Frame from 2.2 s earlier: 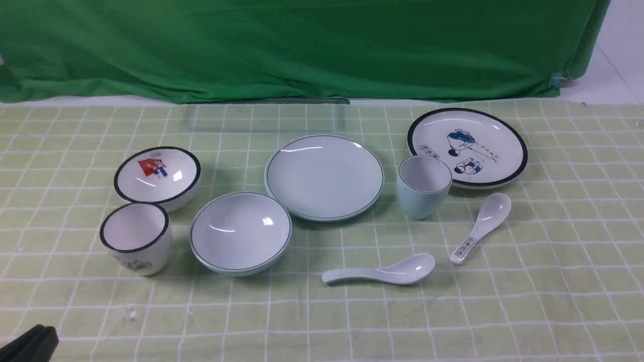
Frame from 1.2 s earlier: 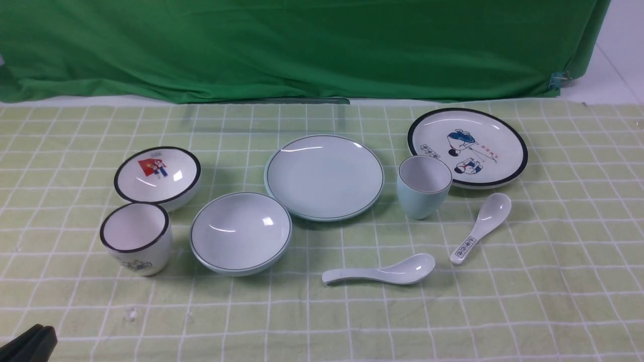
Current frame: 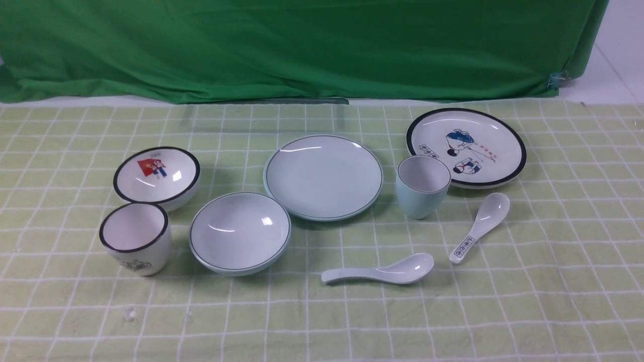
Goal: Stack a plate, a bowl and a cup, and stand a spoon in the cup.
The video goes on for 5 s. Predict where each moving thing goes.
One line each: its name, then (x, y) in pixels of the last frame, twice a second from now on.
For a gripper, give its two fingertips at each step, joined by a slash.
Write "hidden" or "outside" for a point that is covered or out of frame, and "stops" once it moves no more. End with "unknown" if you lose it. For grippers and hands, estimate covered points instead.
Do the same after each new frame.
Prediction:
plain pale blue bowl: (240, 234) (240, 234) (240, 234) (263, 208) (312, 160) (324, 172) (329, 175) stops
plain pale blue cup: (424, 186) (424, 186) (424, 186) (424, 186) (424, 186) (424, 186) (424, 186) (402, 179) (365, 168) (333, 158) (329, 155)
robot's left gripper: outside (153, 124)/(154, 124) (202, 194)/(231, 204) (216, 212)/(222, 215) (282, 140)/(283, 140) (289, 157)/(297, 159) (265, 85)/(289, 93) (106, 117)/(106, 117) (105, 312)/(105, 312) (112, 298)/(112, 299) (117, 300)/(118, 300)
robot's right gripper: outside (578, 223)/(579, 223) (509, 250)/(510, 249) (507, 248)/(509, 246) (491, 247)/(493, 245) (472, 241)/(477, 239) (439, 175)/(465, 165) (438, 177)/(442, 175) (345, 131)/(350, 128) (343, 143)/(364, 129) (359, 237)/(369, 209)

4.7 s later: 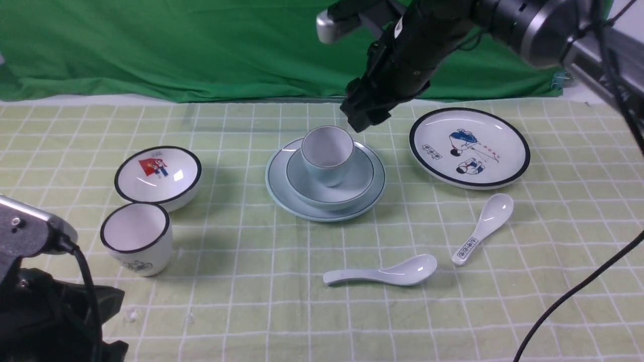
plain pale ceramic spoon: (383, 271) (380, 269) (354, 232) (304, 125) (315, 137) stops
robot's left gripper: (113, 299)/(114, 299) (117, 300)/(118, 300) (118, 298)/(118, 298) (119, 291)/(120, 291) (120, 292)/(120, 292) (119, 272)/(120, 272) (121, 254)/(121, 255) stops
robot's right gripper: (354, 124)/(378, 105) (362, 282)/(368, 252) (321, 238)/(324, 228) (284, 106)/(293, 98) (289, 96)/(308, 82) outside (562, 134)/(564, 133) (544, 271)/(544, 271) outside outside outside

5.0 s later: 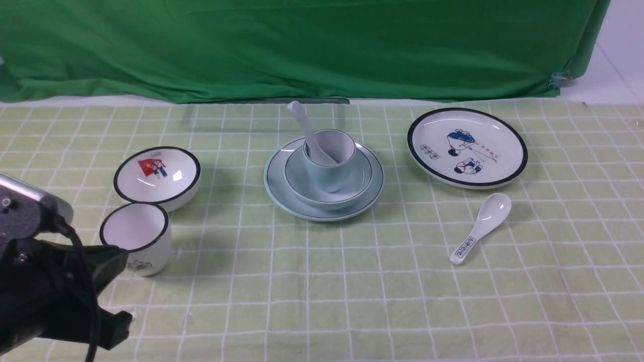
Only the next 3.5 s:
robot's left gripper: (116, 257)/(117, 257) (75, 241)/(76, 241) (30, 324)/(31, 324) (28, 336)/(29, 336) (19, 328)/(20, 328) stops

